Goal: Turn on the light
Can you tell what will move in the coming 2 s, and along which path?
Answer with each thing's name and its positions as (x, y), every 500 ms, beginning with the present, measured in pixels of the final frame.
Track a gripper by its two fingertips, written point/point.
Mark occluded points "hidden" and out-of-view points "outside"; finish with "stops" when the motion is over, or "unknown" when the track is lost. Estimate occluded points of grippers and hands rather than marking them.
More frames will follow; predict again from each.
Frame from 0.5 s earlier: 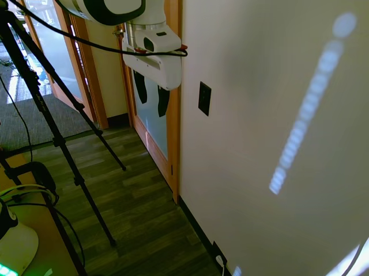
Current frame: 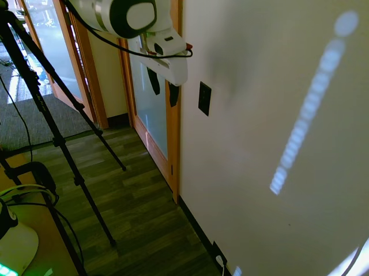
robot gripper: (157, 95)/(172, 106) (187, 102)/(198, 114) (192, 103)/(200, 112) (197, 104)/(202, 109) (201, 104)/(204, 108)

